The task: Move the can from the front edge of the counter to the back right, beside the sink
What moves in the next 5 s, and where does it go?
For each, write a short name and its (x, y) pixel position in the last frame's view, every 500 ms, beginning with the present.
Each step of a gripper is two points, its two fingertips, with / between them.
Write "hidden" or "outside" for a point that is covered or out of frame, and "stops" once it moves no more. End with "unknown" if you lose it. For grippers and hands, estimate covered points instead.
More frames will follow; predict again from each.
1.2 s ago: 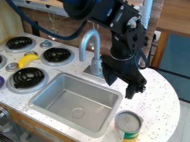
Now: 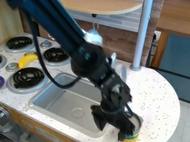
green and yellow corn can: (128, 128) (128, 128) (129, 127) (137, 123) (144, 119) (143, 113) (142, 108) (142, 103) (143, 100) stops
black robot gripper: (101, 130)/(121, 141) (107, 141)/(127, 141) (112, 138)/(132, 141) (119, 134)/(138, 141) (127, 130)/(145, 141) (125, 125)/(143, 136) (123, 121)/(141, 130) (124, 116)/(141, 124) (126, 113)/(142, 121) (121, 116)/(138, 125) (115, 121)/(134, 130)

